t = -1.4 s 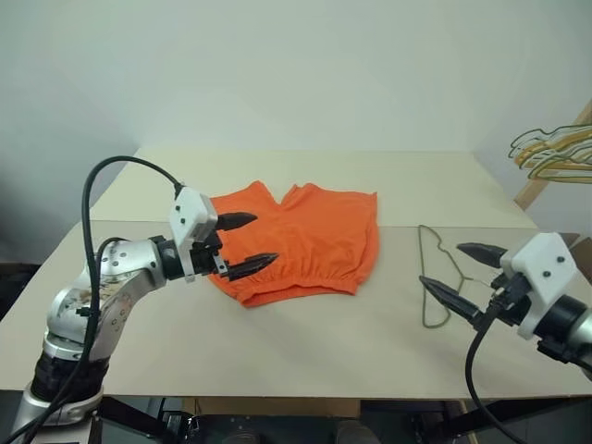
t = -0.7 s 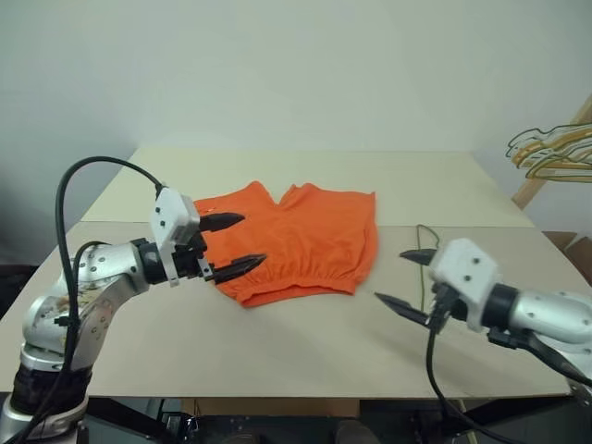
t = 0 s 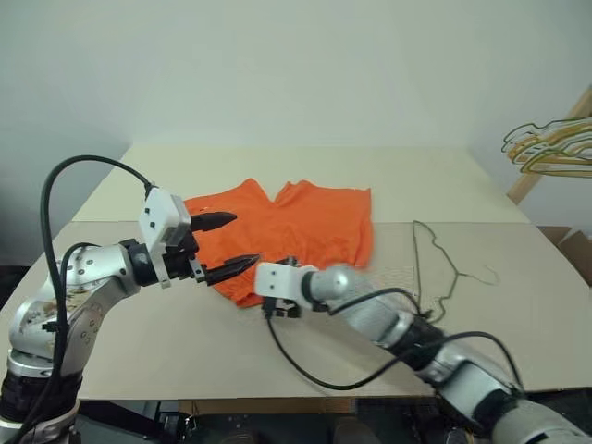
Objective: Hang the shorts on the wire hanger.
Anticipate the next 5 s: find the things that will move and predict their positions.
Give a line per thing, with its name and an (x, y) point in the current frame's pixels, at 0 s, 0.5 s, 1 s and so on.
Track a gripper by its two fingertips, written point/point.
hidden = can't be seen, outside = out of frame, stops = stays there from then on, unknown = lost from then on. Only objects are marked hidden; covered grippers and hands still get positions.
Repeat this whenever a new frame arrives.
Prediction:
orange shorts: (283, 239) (297, 247) (311, 256) (319, 261) (319, 256) (322, 251) (322, 247) (282, 259) (274, 288) (274, 297) (271, 301)
green wire hanger: (438, 272) (442, 272) (446, 273) (448, 273) (448, 273) (448, 273) (442, 270) (420, 261) (443, 271) (453, 278) (449, 277)
left gripper: (238, 216)/(261, 256) (240, 219)/(262, 259) (242, 222)/(263, 263) (242, 231)/(261, 272) (236, 250)/(248, 292) (227, 257)/(227, 289) (234, 269)/(233, 274) (181, 308)/(180, 313) (193, 364)/(191, 369) (210, 306)/(211, 339) (253, 240)/(259, 292)
right gripper: (260, 290)/(258, 301) (308, 297)/(309, 315) (356, 304)/(361, 330) (366, 304)/(368, 345) (356, 310)/(356, 326) (364, 302)/(364, 309) (367, 292)/(367, 299) (339, 290)/(341, 295) (362, 305)/(365, 316) (409, 291)/(400, 318) (444, 285)/(429, 313)

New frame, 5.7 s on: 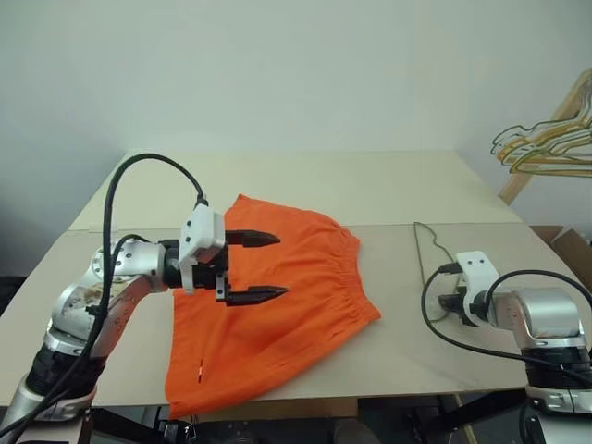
orange shorts: (265, 303) (263, 305) (261, 307) (259, 310) (260, 309) (264, 305) (271, 300) (276, 297) stops
green wire hanger: (442, 273) (427, 178) (360, 201) (330, 214) (331, 222) (331, 234) (344, 252) (369, 276) (438, 285) (443, 296) (446, 297)
left gripper: (281, 241)/(289, 290) (277, 218)/(286, 266) (274, 219)/(282, 252) (276, 242)/(279, 259) (276, 247)/(276, 252) (275, 255)/(275, 259) (268, 249)/(266, 266) (261, 240)/(258, 274) (274, 224)/(280, 271) (282, 248)/(286, 297) (281, 252)/(285, 301)
right gripper: (438, 298)/(438, 303) (442, 247)/(439, 252) (406, 223)/(406, 229) (380, 219)/(380, 223) (377, 224)/(377, 236) (390, 230)/(388, 270) (395, 269)/(394, 289) (415, 305)/(414, 310) (449, 349)/(449, 352) (455, 361)/(455, 364) (458, 362)/(458, 364)

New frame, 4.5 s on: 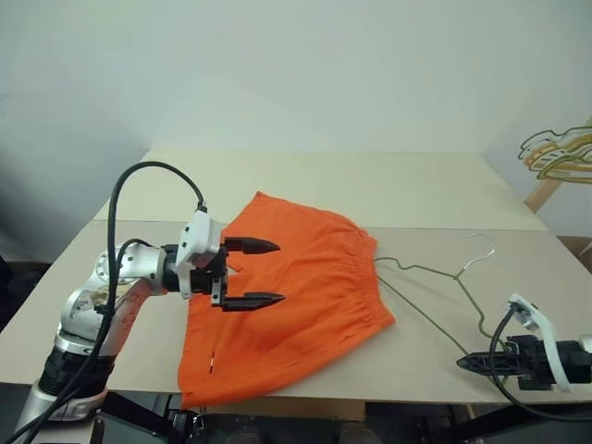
orange shorts: (278, 299) (280, 299) (282, 299) (284, 299) (283, 298) (281, 298) (285, 297) (291, 296) stops
green wire hanger: (443, 296) (446, 297) (452, 296) (462, 295) (454, 296) (447, 297) (437, 301) (436, 301) (427, 284) (411, 273) (403, 264)
left gripper: (281, 248)/(286, 297) (281, 252)/(285, 301) (280, 255)/(284, 304) (280, 255)/(284, 304) (281, 256)/(284, 306) (281, 257)/(283, 307) (278, 258)/(281, 310) (272, 263)/(275, 315) (270, 263)/(274, 316) (271, 263)/(275, 316) (273, 254)/(278, 307)
right gripper: (456, 361)/(456, 364) (459, 362)/(459, 365) (463, 360)/(463, 363) (470, 360)/(470, 363) (466, 363)/(466, 365) (462, 366)/(462, 368) (450, 366)/(450, 368) (453, 364)/(453, 367) (445, 342)/(445, 346) (422, 324)/(422, 328) (403, 306)/(403, 309)

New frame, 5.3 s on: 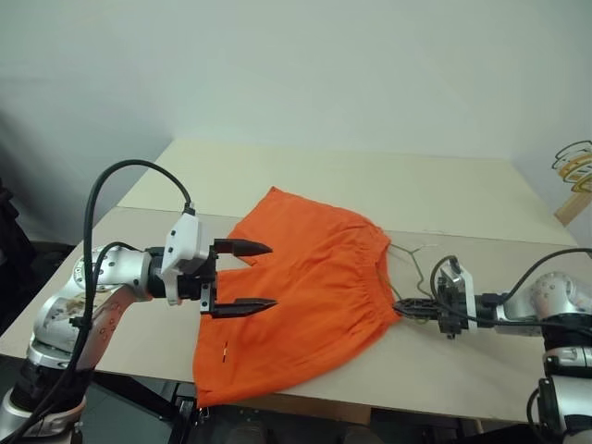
orange shorts: (290, 295) (297, 288) (284, 285) (277, 298) (272, 304) (270, 302) (269, 302) (269, 302) (279, 306) (296, 316) (303, 318)
green wire hanger: (392, 262) (397, 235) (344, 214) (317, 227) (308, 233) (307, 221) (304, 210) (309, 206) (297, 210) (277, 240) (272, 252)
left gripper: (273, 251)/(278, 302) (271, 248)/(277, 299) (254, 168)/(262, 223) (270, 201)/(260, 248) (272, 232)/(267, 246) (270, 231)/(269, 237) (266, 231)/(265, 236) (270, 231)/(269, 236) (260, 235)/(259, 241) (242, 261)/(241, 267) (239, 269)/(238, 275)
right gripper: (392, 304)/(392, 308) (398, 292)/(398, 295) (375, 261)/(375, 265) (367, 263)/(367, 267) (369, 262)/(369, 267) (391, 248)/(383, 275) (417, 272)/(396, 297) (347, 291)/(342, 299) (357, 288)/(355, 291) (378, 282)/(377, 286) (386, 287)/(385, 291)

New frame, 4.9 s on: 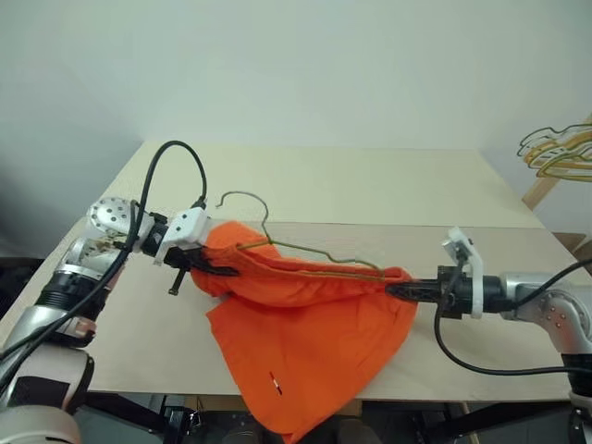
orange shorts: (303, 318) (302, 318) (302, 319) (300, 322) (299, 326) (299, 326) (297, 326) (303, 325) (313, 323) (316, 322) (326, 318)
green wire hanger: (273, 252) (271, 255) (275, 268) (278, 272) (278, 268) (278, 268) (276, 266) (290, 263) (308, 260) (321, 267) (338, 278)
left gripper: (240, 268)/(240, 274) (233, 273)/(231, 278) (237, 277)/(235, 284) (240, 277)/(238, 283) (242, 274)/(240, 279) (240, 274)/(239, 279) (240, 274)/(238, 279) (236, 266)/(232, 279) (231, 256)/(224, 278) (218, 255)/(215, 264) (212, 244)/(210, 250)
right gripper: (386, 287)/(385, 290) (386, 290)/(385, 294) (374, 285)/(373, 289) (375, 280)/(369, 295) (352, 265)/(340, 298) (289, 255)/(279, 282) (271, 265)/(269, 273) (282, 263)/(281, 267) (300, 258)/(299, 262) (313, 266)/(312, 270) (331, 277)/(331, 281)

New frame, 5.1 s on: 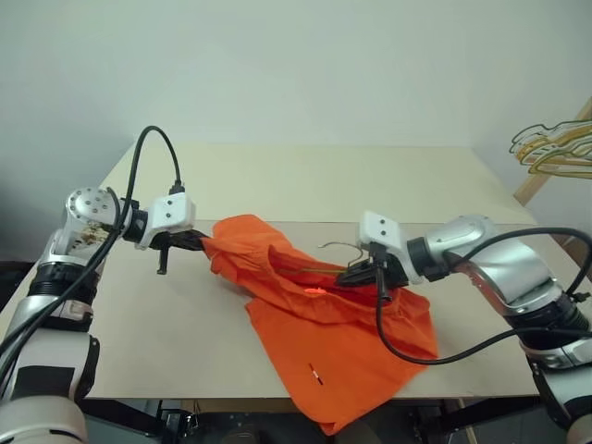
orange shorts: (328, 317) (330, 316) (337, 315) (339, 314) (336, 312) (333, 311) (332, 310) (330, 310) (334, 313) (369, 312) (477, 274)
green wire hanger: (341, 280) (337, 260) (338, 249) (333, 243) (329, 239) (326, 235) (325, 235) (326, 235) (336, 239) (374, 247) hidden
left gripper: (211, 241)/(209, 247) (223, 239)/(218, 256) (241, 228)/(233, 263) (269, 224)/(258, 261) (270, 235)/(264, 256) (271, 246)/(269, 252) (271, 246)/(269, 252) (271, 247)/(269, 253) (275, 234)/(275, 249) (286, 157)/(297, 200) (326, 126)/(357, 157)
right gripper: (335, 279)/(335, 283) (326, 260)/(326, 264) (326, 249)/(326, 253) (328, 241)/(327, 249) (338, 233)/(336, 251) (349, 225)/(344, 253) (375, 228)/(369, 263) (383, 247)/(375, 272) (383, 278)/(381, 282) (422, 301)/(421, 305) (516, 274)/(515, 279)

